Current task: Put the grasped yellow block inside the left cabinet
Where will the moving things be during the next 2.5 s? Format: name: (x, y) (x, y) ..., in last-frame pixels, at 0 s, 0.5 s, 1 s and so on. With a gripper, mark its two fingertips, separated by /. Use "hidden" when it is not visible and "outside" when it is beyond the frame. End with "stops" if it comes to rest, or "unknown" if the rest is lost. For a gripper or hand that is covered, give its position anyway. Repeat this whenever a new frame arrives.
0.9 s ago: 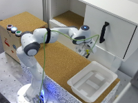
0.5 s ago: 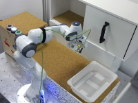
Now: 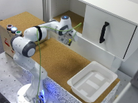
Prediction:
yellow block: (70, 41) (63, 33) (65, 28) (69, 24) (70, 24) (71, 24)
gripper: (71, 41)/(69, 39) (64, 32)/(62, 30) (66, 24)/(63, 23) (71, 23)/(68, 22) (72, 23)/(70, 22) (73, 22)/(69, 20)

